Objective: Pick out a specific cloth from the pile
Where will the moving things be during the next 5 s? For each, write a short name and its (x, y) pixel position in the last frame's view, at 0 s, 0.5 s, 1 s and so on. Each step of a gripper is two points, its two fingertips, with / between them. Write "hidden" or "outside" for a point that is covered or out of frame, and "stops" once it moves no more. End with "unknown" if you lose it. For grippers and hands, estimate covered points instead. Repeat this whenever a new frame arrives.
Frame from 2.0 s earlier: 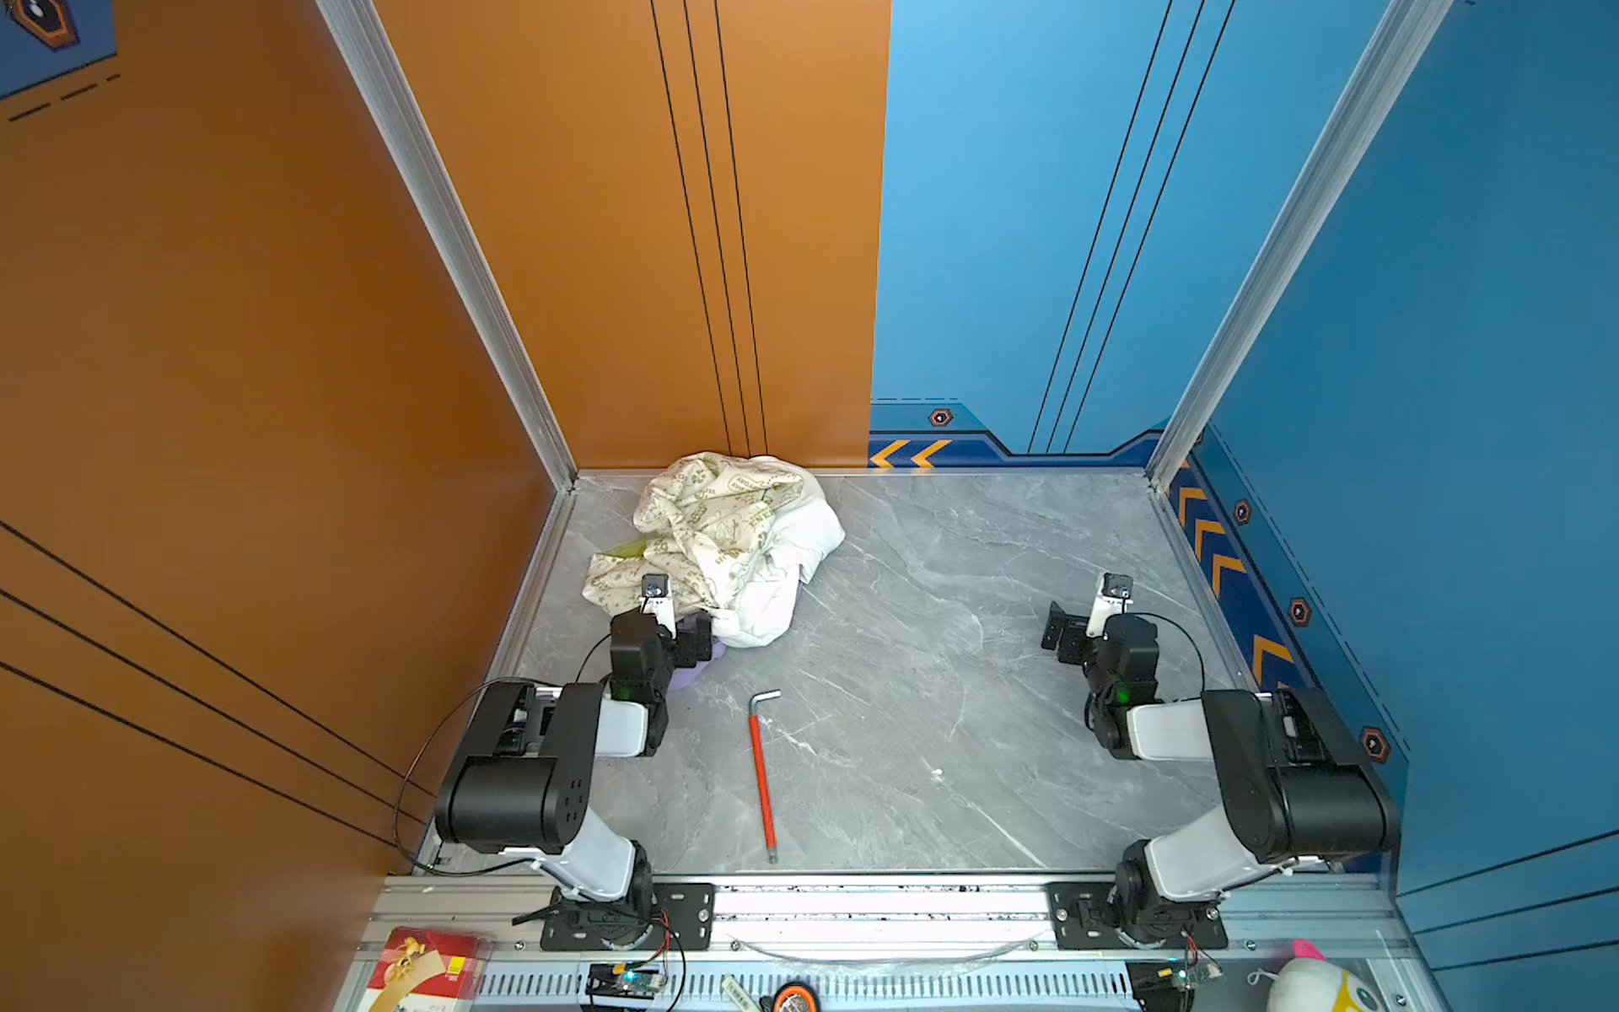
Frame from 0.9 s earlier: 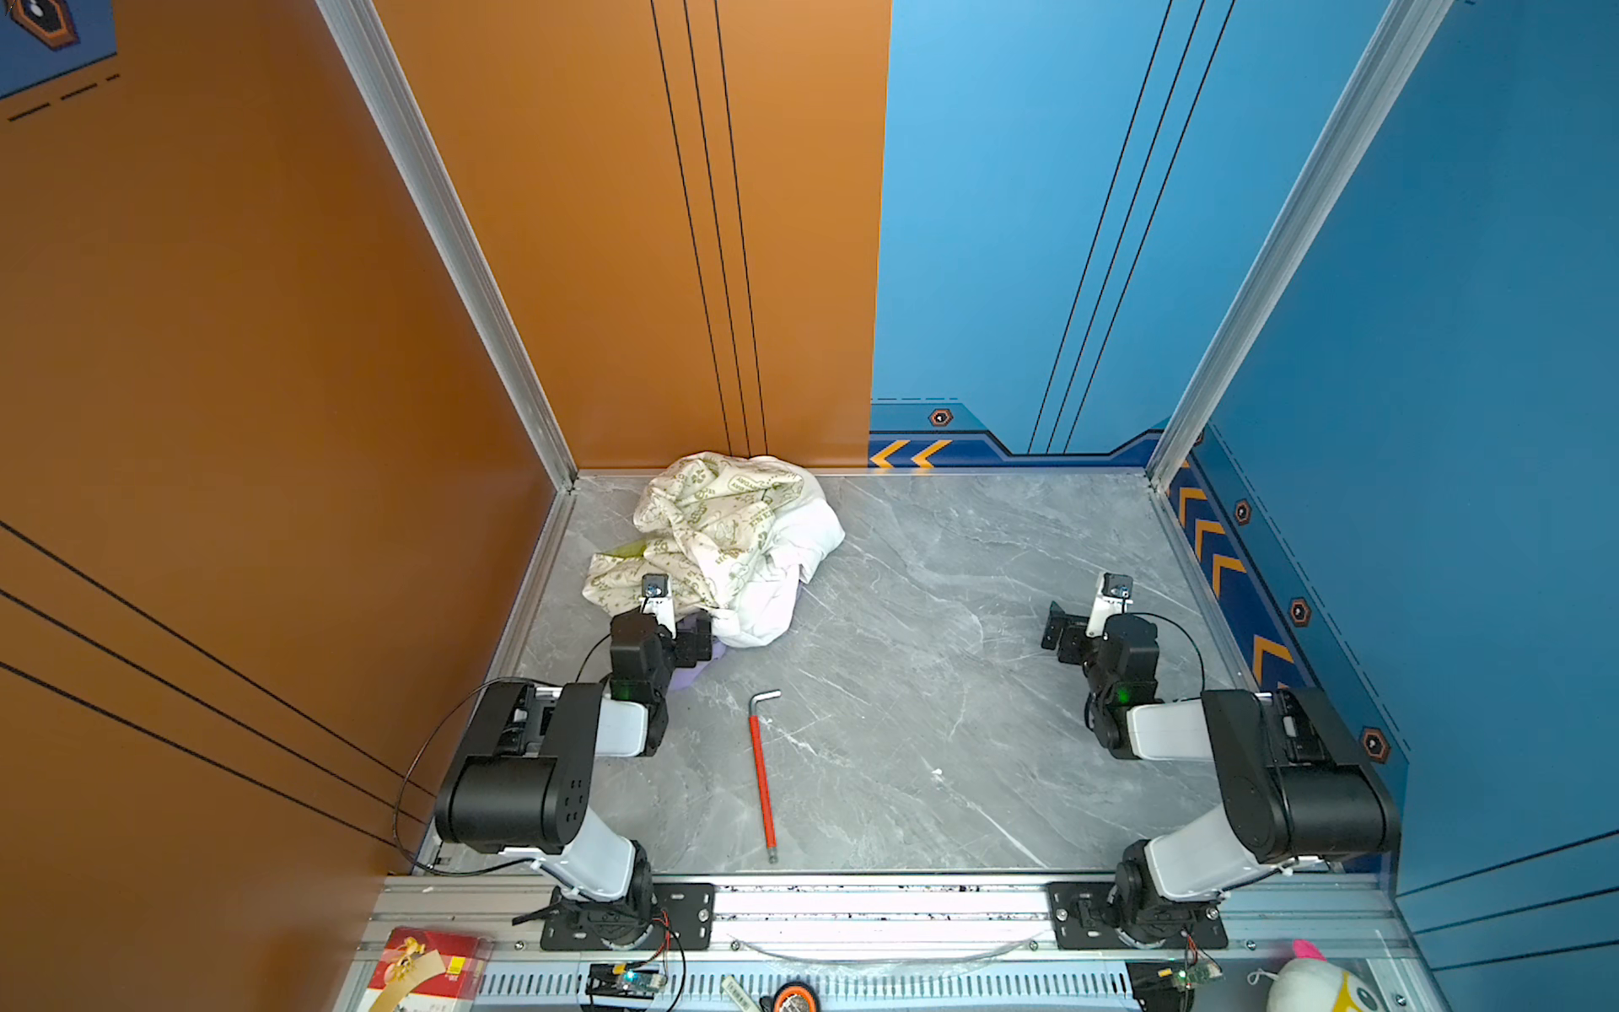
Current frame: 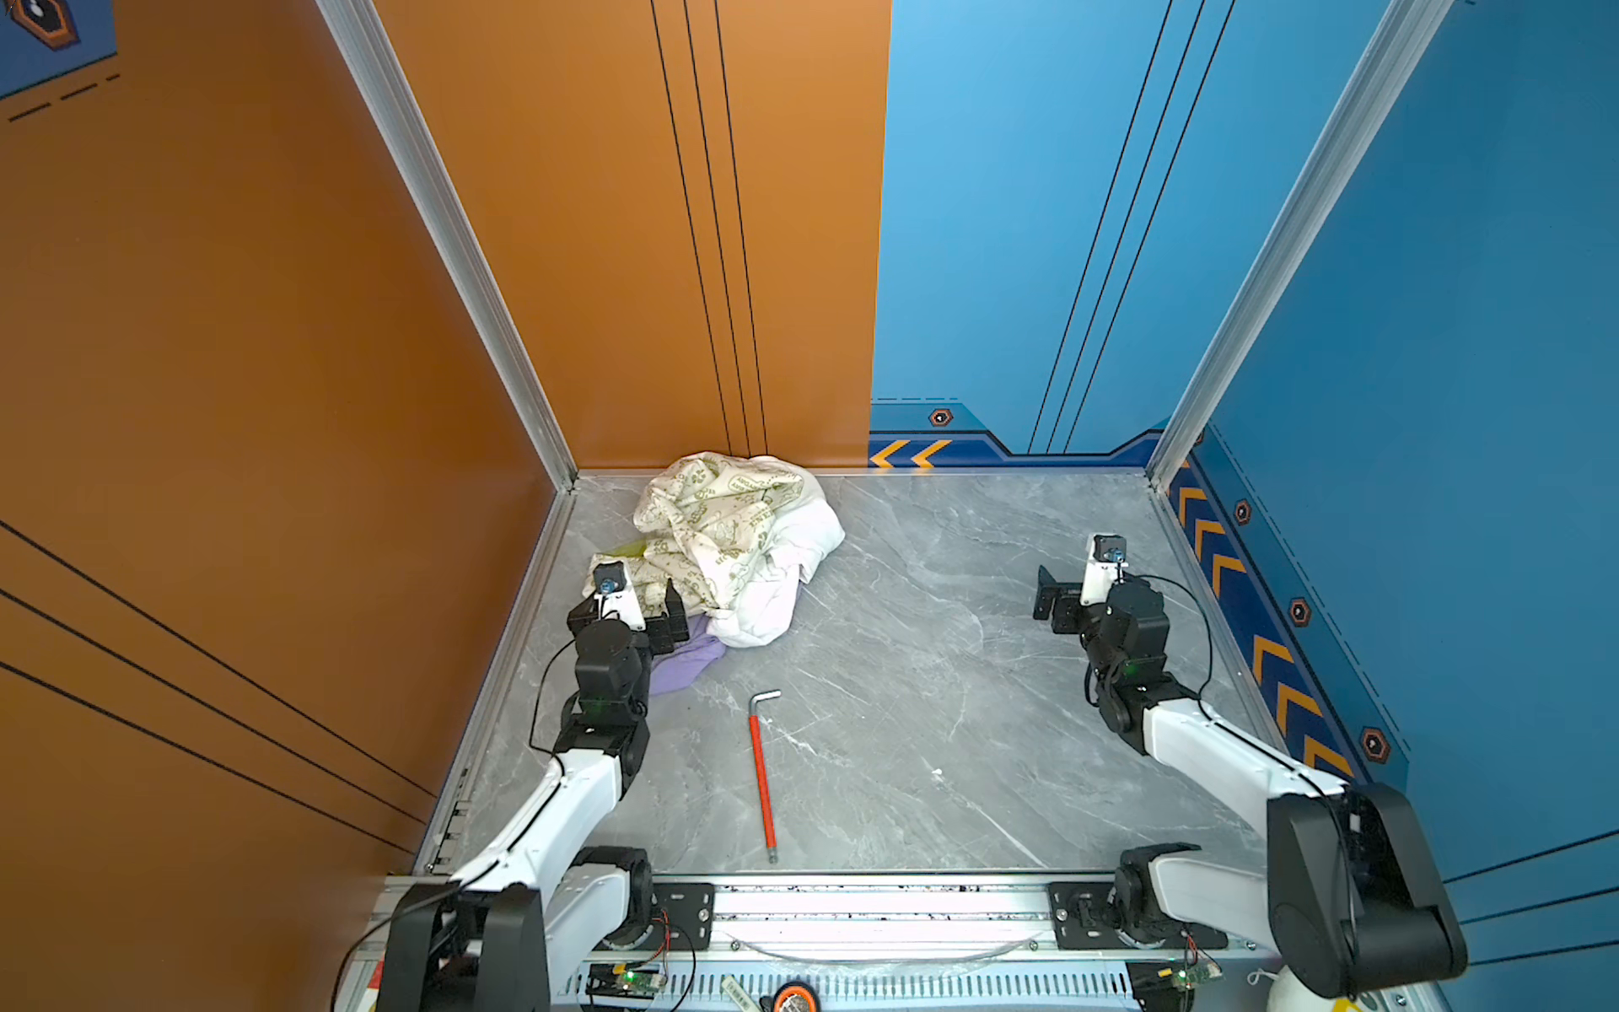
purple cloth: (680, 650) (680, 650) (680, 650) (680, 650) (680, 650) (680, 648) (680, 635) (679, 606) (683, 588) (688, 579) (688, 575)
robot's left gripper: (601, 589)/(668, 580) (573, 624)/(639, 599) (612, 674)/(648, 635) (646, 697)/(662, 651) (670, 673)/(681, 630) (686, 662)/(690, 647) (679, 624)/(680, 624) (670, 584)/(670, 584) (648, 543)/(648, 542) (647, 527)/(648, 526) (644, 518)/(644, 518)
robot's right gripper: (1042, 570)/(1109, 570) (1041, 578)/(1108, 575) (1008, 573)/(1071, 567) (966, 576)/(1027, 565) (954, 583)/(1014, 570) (950, 590)/(1011, 577) (961, 591)/(1025, 578) (964, 596)/(1028, 582) (956, 599)/(1019, 585) (948, 603)/(1011, 586) (942, 617)/(1005, 598)

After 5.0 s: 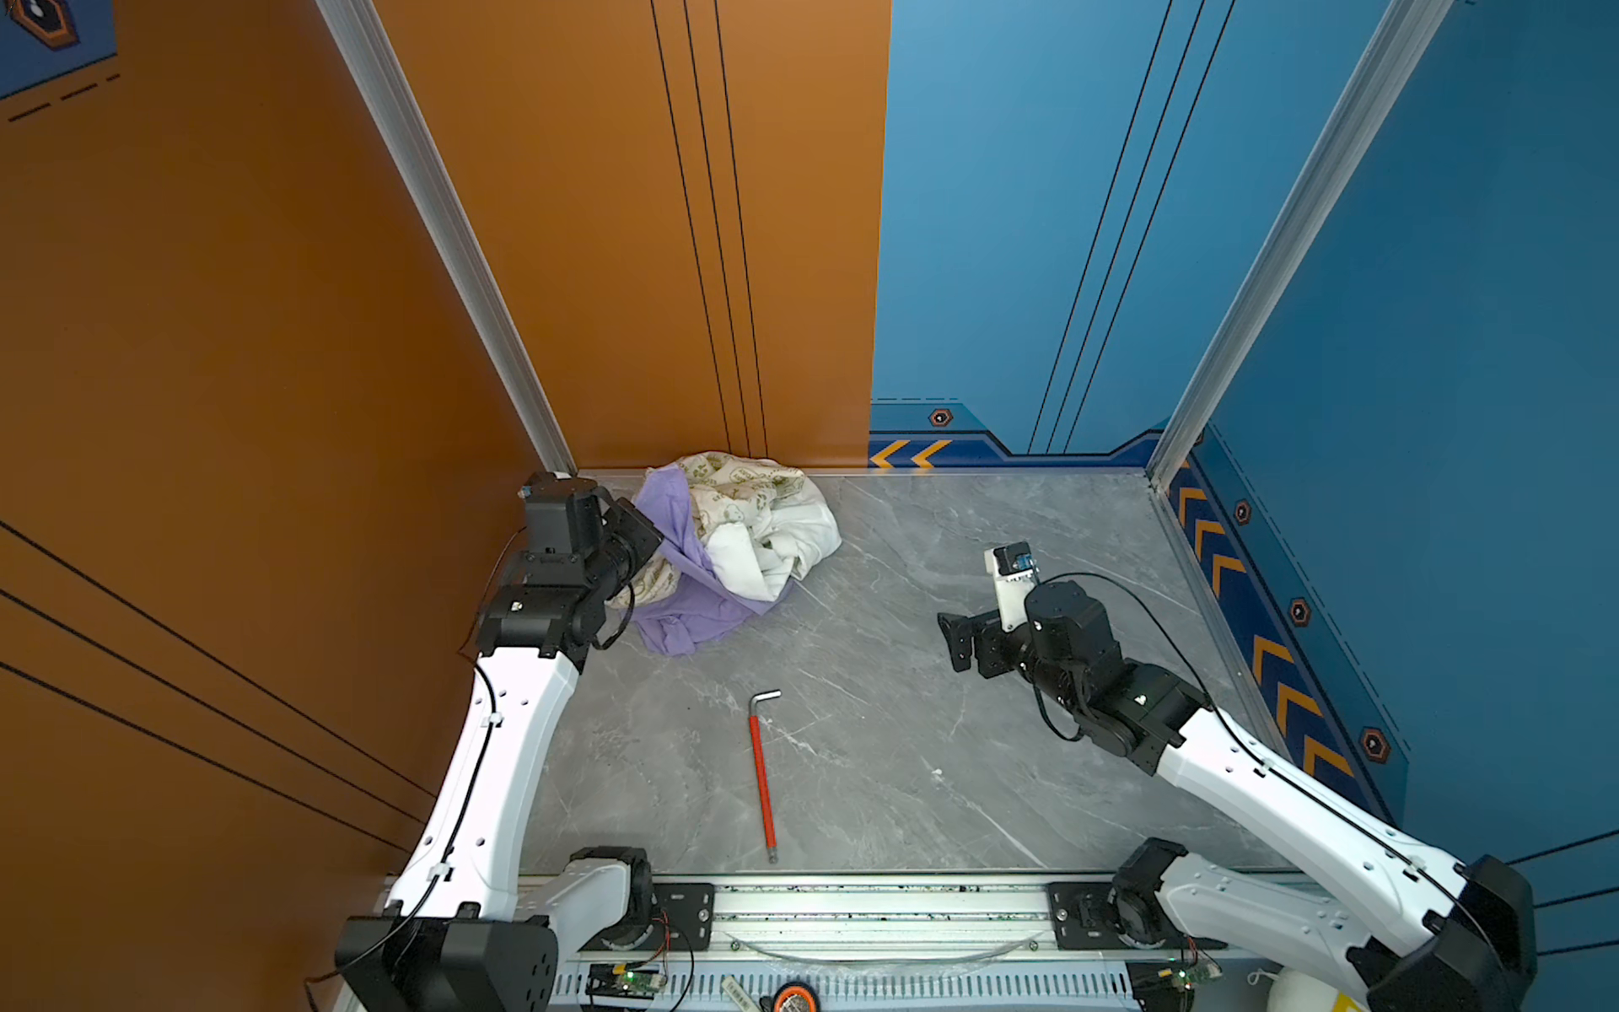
purple cloth: (688, 574) (688, 579) (680, 582) (695, 550) (719, 522) (756, 543) (772, 612) (772, 611) (783, 598) (866, 562) (1003, 509)
white cloth: (772, 539) (772, 539) (774, 544) (781, 551) (787, 564) (789, 582) stops
robot's left gripper: (644, 518)/(644, 518) (641, 510)/(641, 510) (639, 435)/(640, 435) (673, 361)/(674, 361) (686, 282)/(686, 282) (786, 367)/(786, 367) (795, 463)/(796, 463) (800, 469)/(800, 469) (766, 479)/(803, 480) (741, 505)/(795, 510) (727, 518)/(781, 522)
robot's right gripper: (941, 617)/(1005, 599) (904, 590)/(966, 568) (869, 602)/(929, 573) (846, 593)/(905, 560) (819, 554)/(881, 519) (804, 535)/(866, 502) (805, 545)/(853, 523) (796, 539)/(799, 537) (828, 501)/(829, 500) (951, 385)/(953, 385) (1096, 308)/(1098, 309)

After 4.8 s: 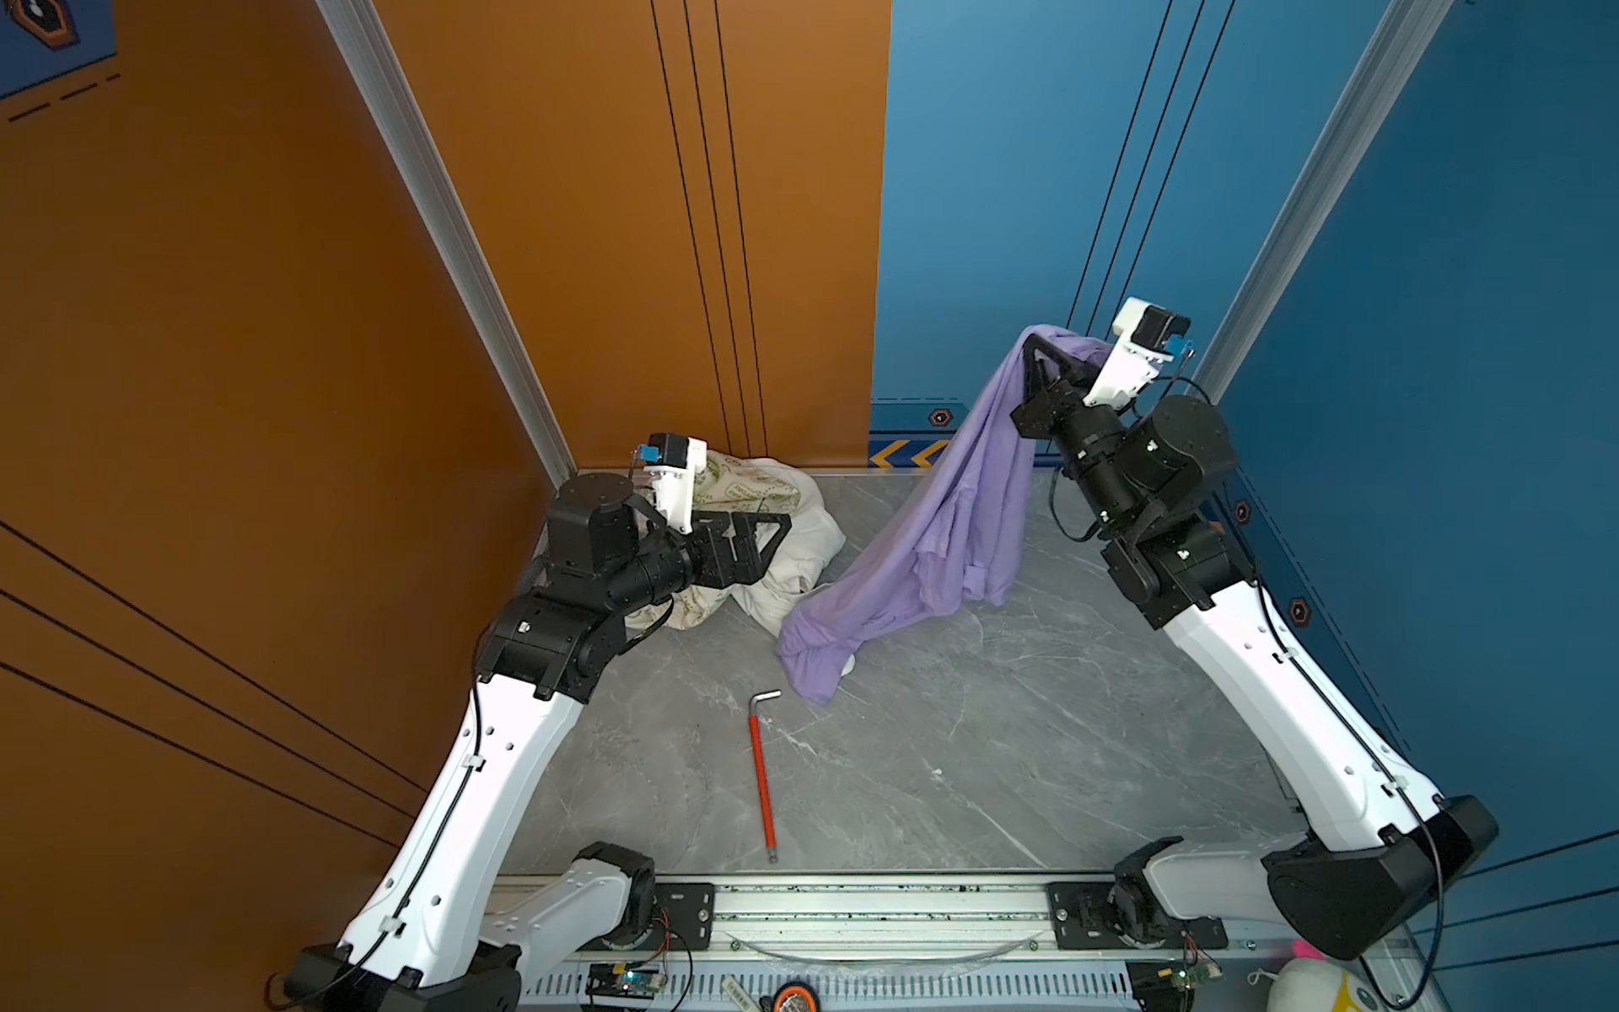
purple cloth: (944, 531) (1091, 474) (1104, 463) (1052, 483) (1042, 531) (1058, 557) stops
robot's left gripper: (733, 514)/(787, 518) (723, 521)/(778, 525) (719, 528)/(773, 530) (718, 532)/(772, 535) (714, 537)/(768, 539) (714, 544)/(768, 544) (713, 544)/(767, 544) (711, 546)/(765, 544) (706, 550)/(760, 546) stops
robot's right gripper: (1032, 339)/(1034, 339) (1193, 263)/(1195, 263) (1161, 275)/(1162, 276) (1125, 323)/(1126, 324) (1121, 455)/(1153, 467) (1163, 448)/(1220, 480) (1179, 404)/(1238, 438) (1042, 492)/(1104, 498) (1003, 591)/(1047, 594) (1003, 579)/(1045, 582) (1013, 558)/(1049, 558)

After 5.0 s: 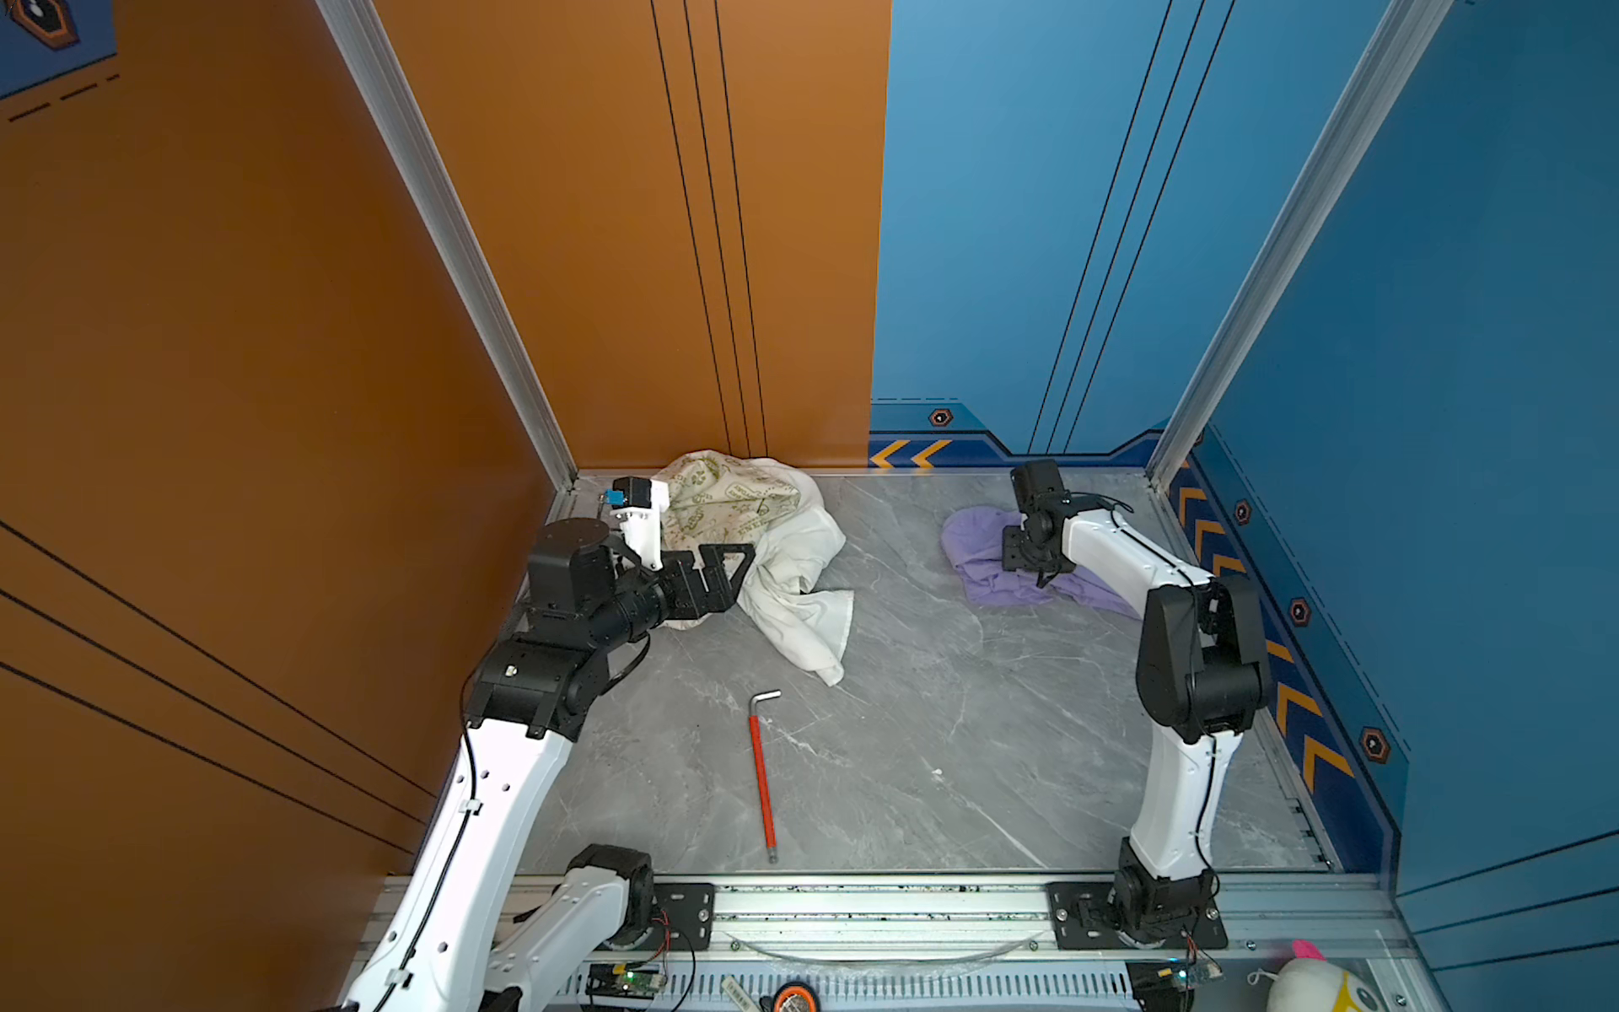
purple cloth: (1065, 562) (1061, 560) (1058, 558) (1047, 553) (1032, 470) (1049, 522) (1052, 551) stops
robot's left gripper: (697, 551)/(752, 547) (696, 551)/(751, 547) (697, 551)/(751, 547) (698, 557)/(752, 551) (699, 562)/(752, 556) (697, 567)/(750, 560) (695, 579)/(747, 569) (649, 587)/(710, 578) (614, 624)/(677, 612) (604, 636)/(665, 619) (625, 624)/(684, 617)
robot's right gripper: (1013, 558)/(1049, 558) (1020, 548)/(1056, 540) (1023, 563)/(1036, 557) (1024, 503)/(1027, 503) (1074, 334)/(1077, 335) (1095, 478)/(1115, 482) (1135, 560)/(1203, 587) (1058, 491)/(1129, 501) (1048, 601)/(1113, 606) stops

